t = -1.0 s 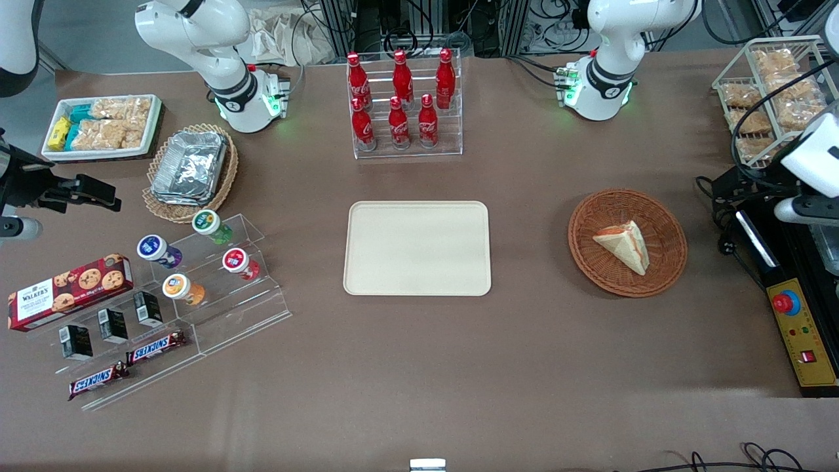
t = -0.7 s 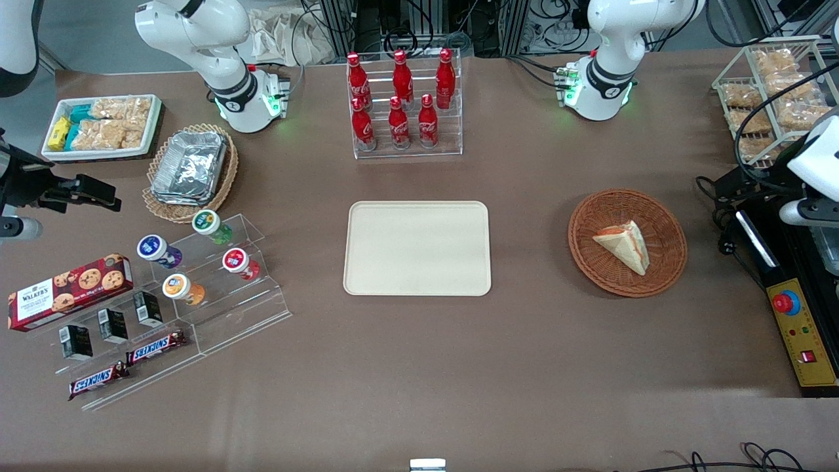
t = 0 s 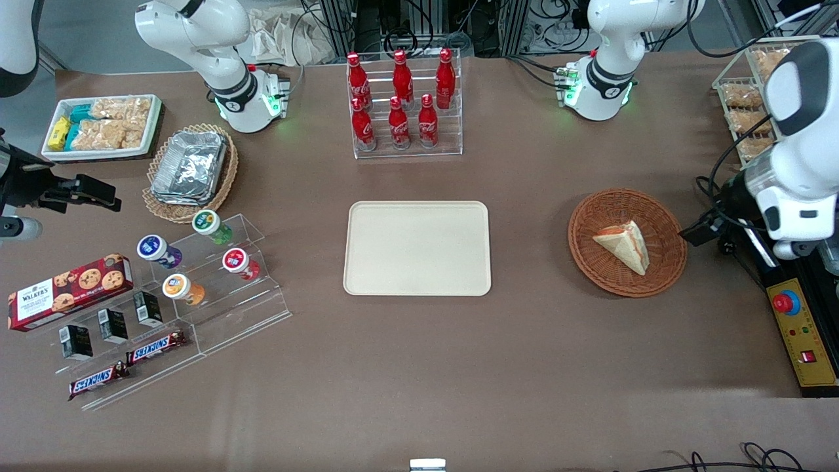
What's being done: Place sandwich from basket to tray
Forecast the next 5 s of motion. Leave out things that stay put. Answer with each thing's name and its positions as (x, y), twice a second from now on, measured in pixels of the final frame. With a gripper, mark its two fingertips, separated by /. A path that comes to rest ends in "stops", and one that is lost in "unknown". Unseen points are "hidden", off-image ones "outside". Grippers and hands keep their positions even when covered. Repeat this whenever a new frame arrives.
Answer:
triangular sandwich: (624, 245) (624, 245) (624, 245) (624, 245) (624, 245) (624, 245) (624, 245) (624, 246) (631, 252) (605, 247) (566, 243)
gripper: (685, 238)/(711, 206) (642, 252)/(653, 218) (632, 259)/(640, 226) (622, 262)/(629, 231) (622, 261)/(629, 230) (633, 259)/(643, 226) (625, 249)/(635, 216) (618, 252)/(626, 225) (625, 255)/(629, 242) (621, 243)/(627, 234) (557, 228)/(566, 221)

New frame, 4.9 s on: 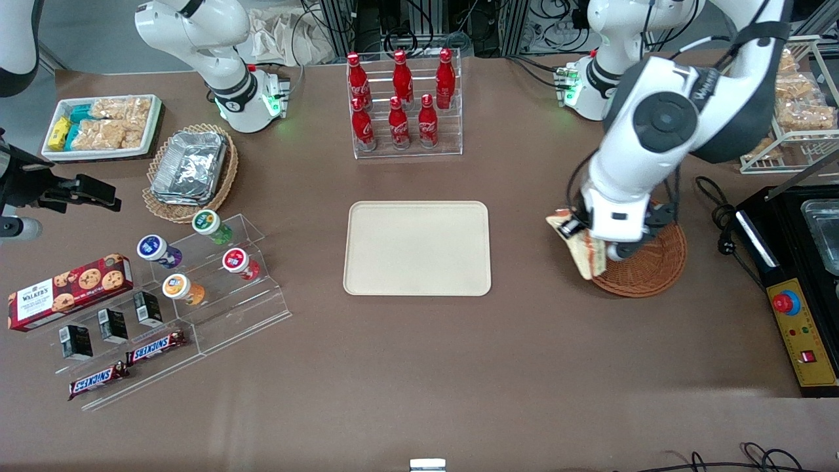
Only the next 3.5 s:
triangular sandwich: (579, 241) (510, 252) (465, 258) stops
gripper: (573, 233)/(582, 225) (481, 218)/(491, 214) (462, 238)/(471, 237) (466, 244)/(475, 243) (456, 254)/(487, 246) (476, 249)/(514, 233) (604, 221)/(650, 206) (707, 204)/(759, 205)

